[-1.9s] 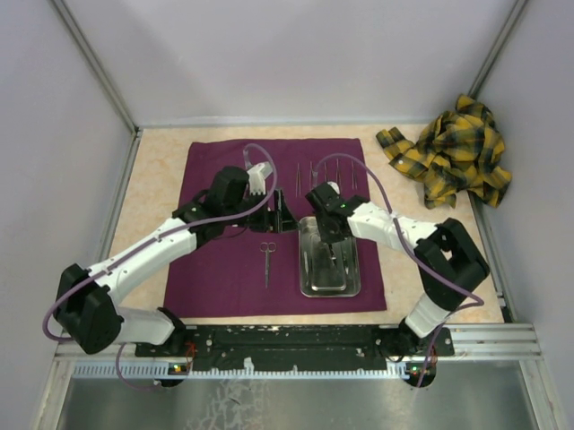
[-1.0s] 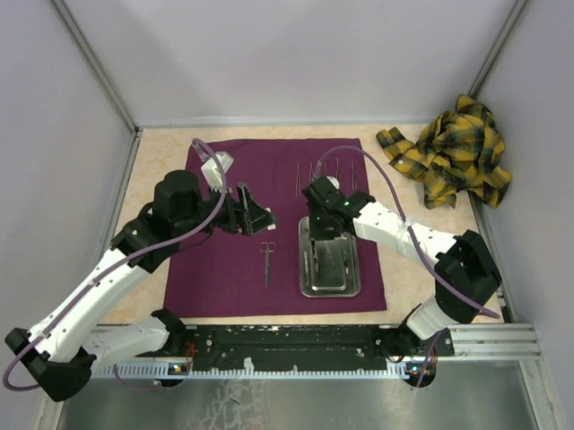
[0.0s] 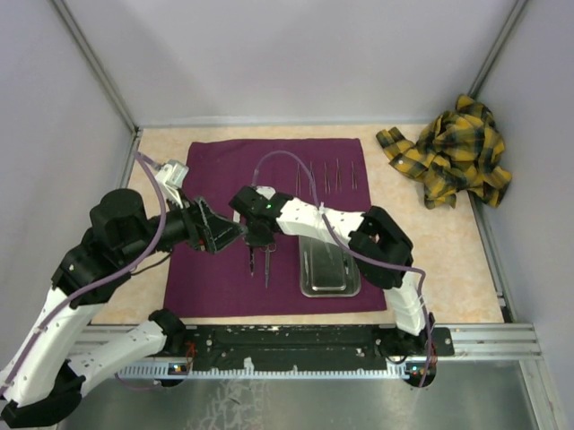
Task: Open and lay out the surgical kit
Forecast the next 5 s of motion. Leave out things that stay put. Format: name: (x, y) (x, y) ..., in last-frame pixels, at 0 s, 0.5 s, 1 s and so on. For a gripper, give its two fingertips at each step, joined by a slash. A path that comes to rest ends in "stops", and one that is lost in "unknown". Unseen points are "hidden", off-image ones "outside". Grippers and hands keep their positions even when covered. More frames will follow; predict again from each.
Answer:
steel surgical scissors: (252, 254) (246, 258) (244, 260) stops
robot's left gripper: (228, 219)/(247, 227) (226, 219)/(245, 229) (225, 219)/(245, 229) (224, 219)/(244, 228) (220, 216)/(241, 225) (219, 205)/(244, 213) (230, 201)/(258, 206) (239, 201)/(266, 205) stops
robot's right gripper: (252, 245)/(252, 245) (244, 251)/(244, 251) (245, 254)/(245, 254) (241, 254)/(247, 254) (239, 255)/(248, 255) (238, 241)/(254, 241) (290, 237)/(311, 234) (309, 266)/(323, 263) (307, 271)/(316, 270) (307, 274)/(314, 274) (306, 276)/(312, 275)

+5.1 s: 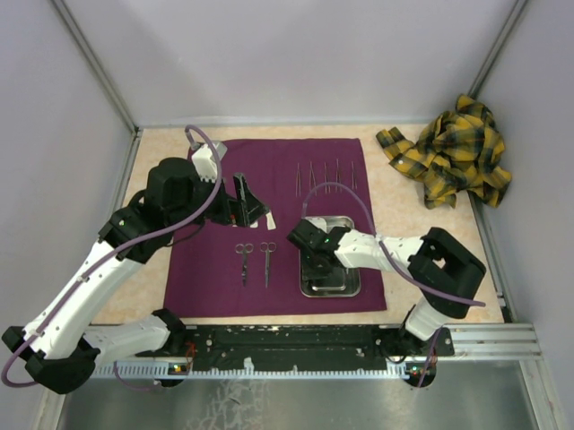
steel tweezers: (307, 268) (310, 260) (313, 252) (311, 248) (304, 245) (301, 244) (300, 244) (298, 244) (293, 228) (287, 197) (285, 184)
robot's left gripper: (241, 203)/(268, 207) (241, 203)/(268, 208) (255, 211)/(280, 213) (283, 228)/(301, 226) (291, 229)/(303, 227) (294, 231)/(301, 230) (296, 232)/(299, 232) (299, 232)/(299, 232) (299, 220)/(299, 220) (290, 184)/(290, 184) (285, 172)/(285, 172)
robot's right gripper: (307, 276)/(310, 276) (311, 273)/(311, 273) (320, 259)/(320, 259) (308, 258)/(308, 258) (303, 257)/(303, 257) (301, 257)/(301, 257) (300, 257)/(300, 257) (298, 259)/(301, 259) (306, 267)/(317, 266) (319, 264)/(331, 263) (330, 263)/(343, 263)

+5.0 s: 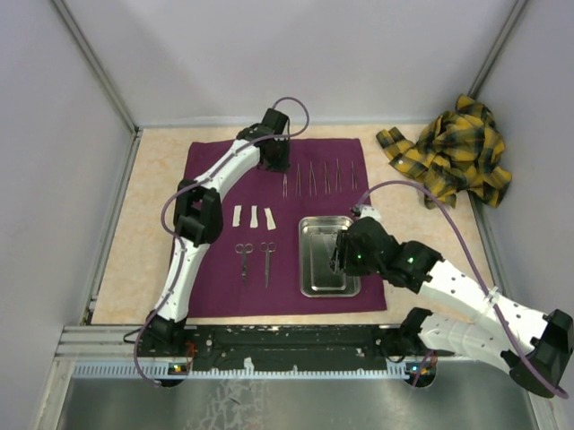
robot's left gripper: (284, 171)/(284, 171) (281, 167)/(281, 167) (282, 170)/(283, 170) (282, 169)/(283, 169) (273, 157)/(281, 156) (247, 171)/(273, 169) (233, 196)/(259, 195) (230, 200)/(257, 199) stops
robot's right gripper: (330, 262)/(344, 263) (334, 261)/(347, 262) (333, 262)/(346, 263) (332, 262)/(345, 263) (332, 262)/(347, 263) (332, 257)/(344, 258) (334, 261)/(341, 261) (332, 241)/(342, 240) stops

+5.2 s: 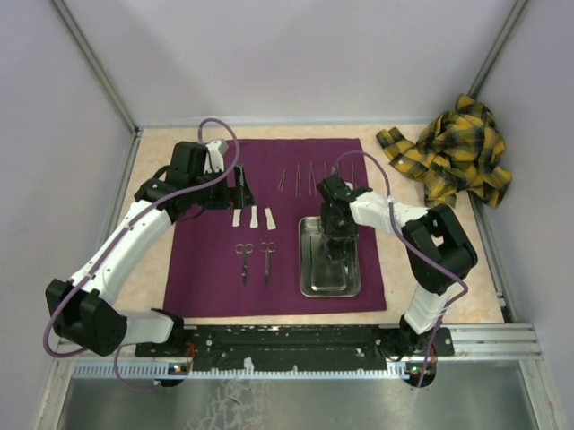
steel scalpel handle: (327, 250) (327, 250) (327, 250) (327, 248) (326, 246) (324, 246) (322, 246) (321, 246) (320, 245) (316, 240) (325, 242)
robot's right gripper: (329, 240)/(344, 239) (322, 221)/(334, 220) (317, 226)/(328, 226) (317, 228)/(324, 227) (318, 228)/(323, 228) (321, 228)/(321, 227) (321, 227)/(321, 227) (322, 228)/(322, 228) (322, 226)/(322, 226) (316, 219)/(316, 219) (306, 203)/(306, 203)

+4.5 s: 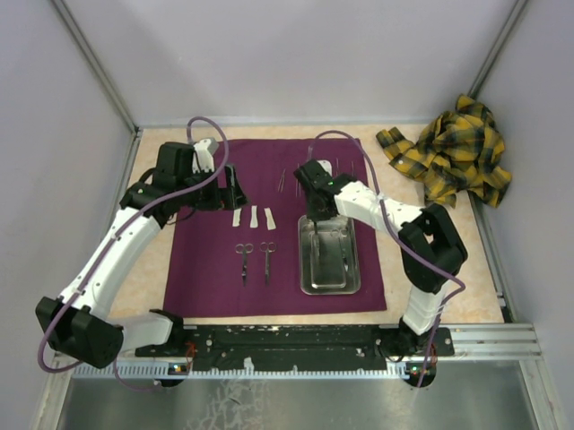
steel scalpel handle: (316, 240) (325, 242) (332, 244) (332, 244) (332, 244) (332, 244) (332, 244) (332, 244) (332, 243) (328, 244) (326, 244)
robot's left gripper: (220, 201)/(247, 200) (217, 202)/(244, 201) (214, 202)/(241, 201) (215, 202)/(242, 201) (215, 202)/(242, 201) (222, 204)/(247, 202) (259, 234)/(274, 229) (289, 245)/(305, 241) (304, 249)/(321, 246) stops
robot's right gripper: (316, 218)/(316, 218) (306, 202)/(306, 202) (302, 204)/(304, 204) (318, 231)/(328, 229) (315, 227)/(327, 225) (321, 226)/(329, 225) stops

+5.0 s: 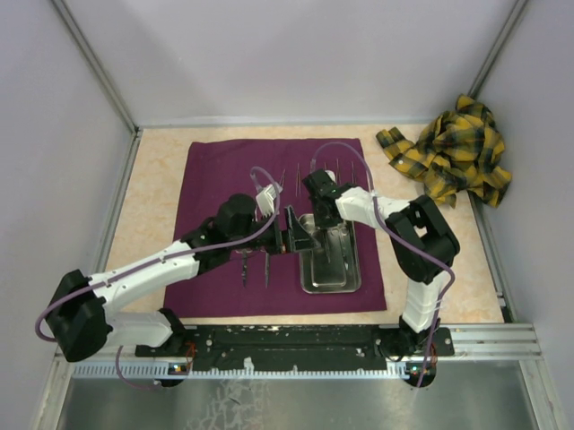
steel scalpel handle: (326, 245) (326, 242) (324, 237) (321, 233) (317, 230) (311, 225) (294, 216) (275, 213) (277, 216) (285, 219) (289, 220)
robot's left gripper: (303, 248)/(320, 245) (306, 253)/(322, 251) (309, 253)/(325, 251) (314, 245)/(331, 243) (323, 239)/(326, 238) (320, 239)/(320, 239) (303, 221)/(303, 221) (281, 217)/(281, 217) (287, 222)/(287, 222) stops
robot's right gripper: (325, 226)/(325, 226) (325, 227)/(326, 227) (324, 217)/(325, 217) (317, 212)/(317, 212) (316, 215)/(316, 215) (313, 214)/(318, 214) (321, 202)/(331, 203) (329, 207)/(339, 209) (332, 211)/(342, 212) (337, 212)/(347, 213) (338, 214)/(348, 214)

